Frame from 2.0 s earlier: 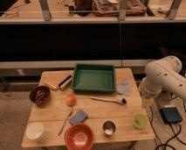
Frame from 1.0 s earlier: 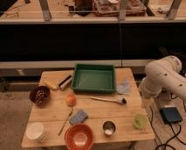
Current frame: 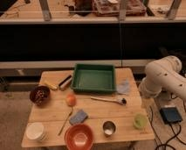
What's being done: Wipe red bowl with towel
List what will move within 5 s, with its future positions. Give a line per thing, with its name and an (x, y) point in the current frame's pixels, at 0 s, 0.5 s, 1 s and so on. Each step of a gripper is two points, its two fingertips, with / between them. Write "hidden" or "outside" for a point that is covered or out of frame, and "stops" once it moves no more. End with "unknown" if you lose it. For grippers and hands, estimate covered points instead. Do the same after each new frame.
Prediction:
light blue towel: (124, 88) (124, 88) (124, 88) (124, 88) (124, 88) (124, 88) (124, 88) (123, 88) (121, 90) (120, 93) (119, 95)
robot's right gripper: (143, 106)/(138, 89) (143, 106)/(138, 89) (140, 95)/(138, 79) (137, 88)/(136, 74) (135, 90)/(131, 75) (131, 93)/(126, 79) (128, 93)/(124, 81) (126, 92)/(123, 83) (123, 90)/(122, 88) (124, 89)/(124, 88) (124, 92)/(124, 90)

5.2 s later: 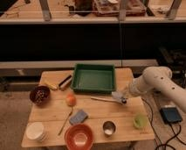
light blue towel: (119, 97) (112, 99) (101, 103) (83, 117) (76, 125) (72, 132) (68, 143) (73, 143) (81, 140) (81, 135) (69, 135)
robot's right gripper: (123, 94)/(123, 93) (121, 95)/(121, 94) (106, 100)/(105, 99) (86, 113)/(85, 112) (85, 115)/(84, 114) (76, 126)/(75, 125) (72, 137)/(70, 136) (75, 141)/(74, 140) (85, 138)/(84, 137) (88, 129)/(87, 128) (73, 128)/(72, 127)

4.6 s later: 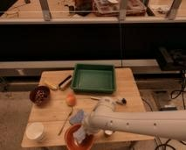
light blue towel: (81, 134) (66, 136) (71, 136) (76, 137) (81, 137) (72, 135) (67, 140) (72, 145) (78, 142) (77, 138) (70, 139)
robot's right gripper: (86, 128)/(85, 127) (70, 129)/(69, 128) (66, 140)/(65, 140) (78, 146)/(77, 145) (86, 133)/(85, 132) (77, 127)/(76, 126) (72, 135)/(71, 134) (75, 143)/(74, 142) (86, 140)/(85, 139) (84, 131)/(83, 130) (74, 132)/(73, 131)

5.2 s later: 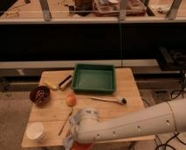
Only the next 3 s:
light blue towel: (69, 141) (74, 146) (82, 143) (78, 137) (70, 139) (68, 144) (72, 144)
robot's right gripper: (74, 135)/(72, 134) (78, 143)/(77, 142) (87, 140)/(86, 139) (83, 132)/(82, 131) (75, 133)/(74, 132) (72, 141)/(70, 140) (78, 142)/(77, 141)

